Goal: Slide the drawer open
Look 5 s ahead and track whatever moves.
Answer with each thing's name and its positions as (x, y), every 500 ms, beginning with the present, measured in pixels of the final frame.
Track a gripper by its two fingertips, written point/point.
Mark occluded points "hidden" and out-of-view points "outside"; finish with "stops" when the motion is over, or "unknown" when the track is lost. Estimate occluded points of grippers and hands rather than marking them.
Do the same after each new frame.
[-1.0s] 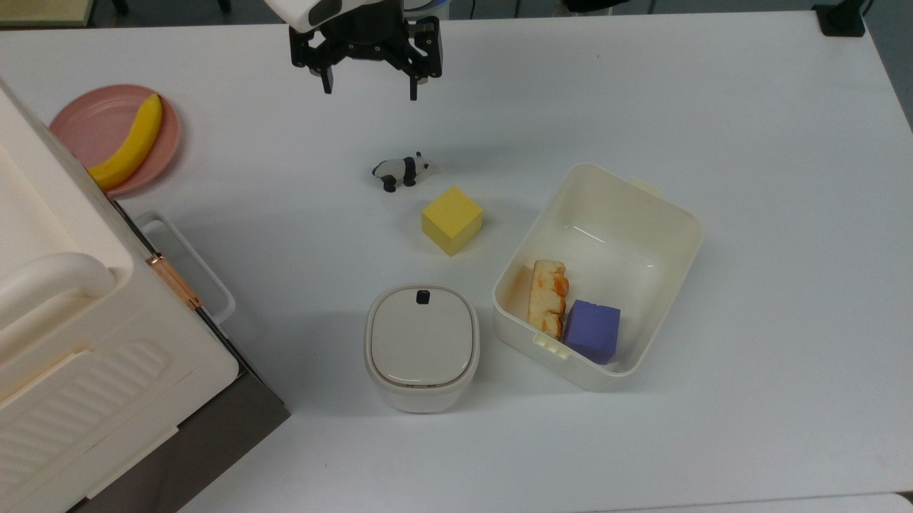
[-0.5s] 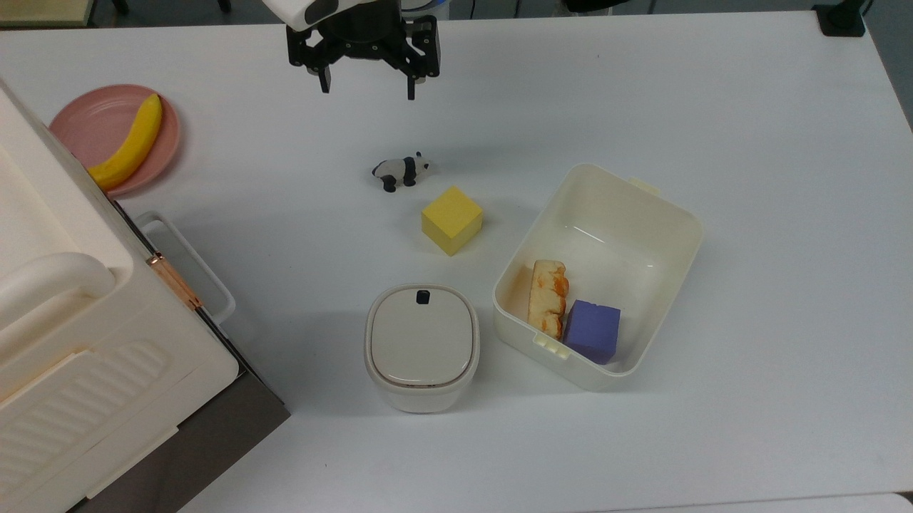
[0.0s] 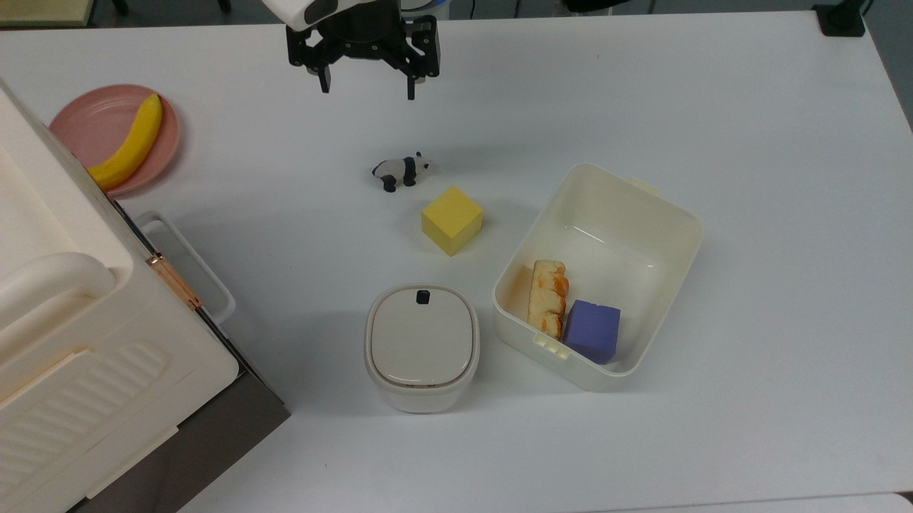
gripper: (330, 88)/(407, 94) (329, 88)/(407, 94) (332, 88)/(409, 94) (333, 89)/(408, 95) (300, 108)/(375, 95) (259, 153)/(331, 131) (209, 214)/(284, 196) (187, 249)/(262, 234) (186, 257)/(259, 242) (210, 248)/(281, 230) (224, 242)/(294, 222)

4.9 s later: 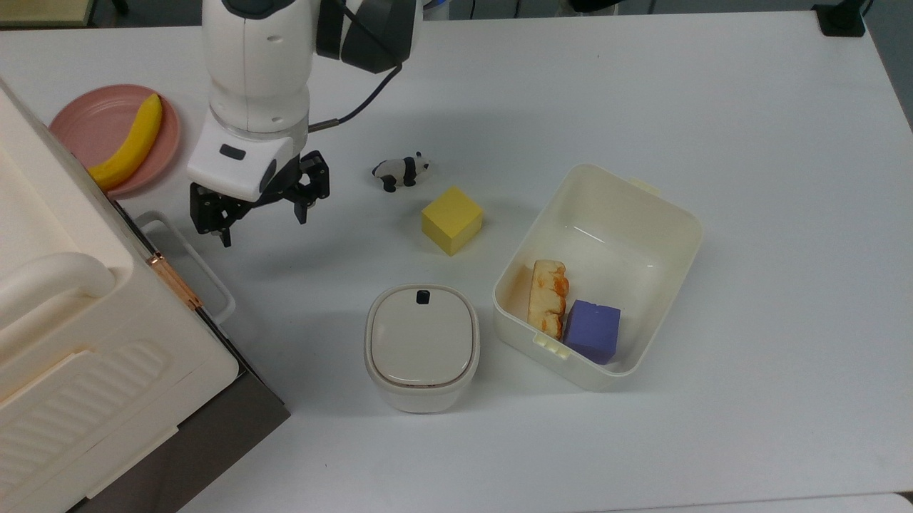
wooden drawer with white handle: (114, 311) (114, 311) (118, 308) (132, 299) (160, 281) (197, 266) (226, 254) (242, 248) stops
small white lidded bin: (422, 348) (422, 348) (422, 348) (422, 348) (422, 348) (422, 348) (432, 346) (441, 345) stops
gripper: (229, 242)/(298, 222) (168, 250)/(246, 238) (188, 262)/(259, 247) (208, 265)/(257, 253) (247, 248)/(289, 235) (290, 232)/(314, 222) (316, 219)/(340, 208) (339, 208)/(369, 193) (290, 191)/(360, 168) (301, 136)/(378, 126) (327, 81)/(406, 82)

